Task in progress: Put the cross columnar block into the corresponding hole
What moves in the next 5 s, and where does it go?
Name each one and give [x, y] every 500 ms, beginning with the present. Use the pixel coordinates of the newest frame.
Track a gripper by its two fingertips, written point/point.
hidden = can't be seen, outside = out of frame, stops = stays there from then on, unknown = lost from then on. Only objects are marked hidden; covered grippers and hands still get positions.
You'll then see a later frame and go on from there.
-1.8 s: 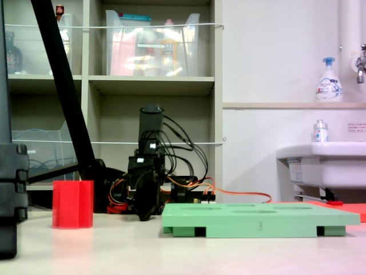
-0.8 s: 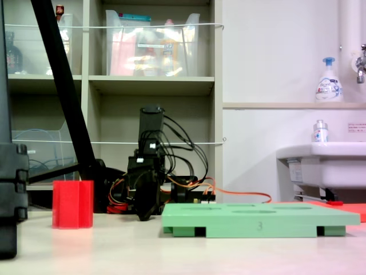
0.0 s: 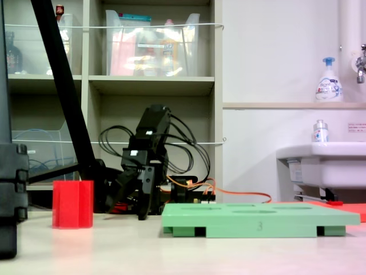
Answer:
black robot gripper: [107, 211]/[141, 219] [109, 212]/[143, 218] [108, 203]/[146, 211] [100, 181]/[149, 193] [91, 162]/[145, 177] [74, 166]/[130, 179] [57, 175]/[117, 186] [49, 177]/[110, 188] [45, 183]/[106, 195] [42, 188]/[102, 201] [43, 190]/[100, 202]

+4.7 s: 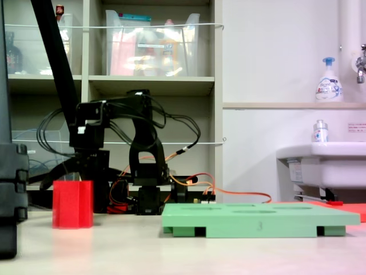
red cross-shaped block: [73, 205] [74, 204] [75, 203] [77, 201] [77, 201] [82, 192] [91, 177] [121, 167] [156, 161] [180, 165] [192, 173]
black robot gripper: [41, 190]/[101, 203] [44, 191]/[100, 201] [46, 192]/[100, 198] [53, 190]/[101, 199] [54, 190]/[101, 199] [65, 179]/[108, 188] [75, 165]/[117, 176] [104, 156]/[145, 165] [138, 152]/[181, 157] [161, 157]/[204, 161] [172, 166]/[216, 167]

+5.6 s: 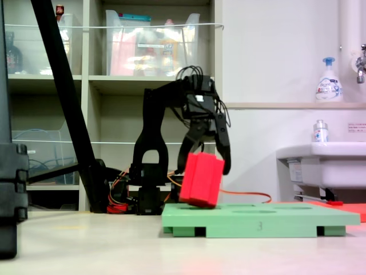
red cross-shaped block: [202, 180] [206, 183] [206, 186] [205, 188] [204, 190] [204, 198] [200, 205] stops
black robot gripper: [181, 172]/[225, 174] [185, 176]/[229, 178] [186, 180]/[230, 182] [185, 181]/[229, 183] [183, 182]/[228, 184] [182, 189]/[228, 192] [161, 183]/[222, 205] [161, 153]/[223, 167] [149, 169]/[191, 181] [133, 197]/[151, 207] [138, 214]/[143, 216]

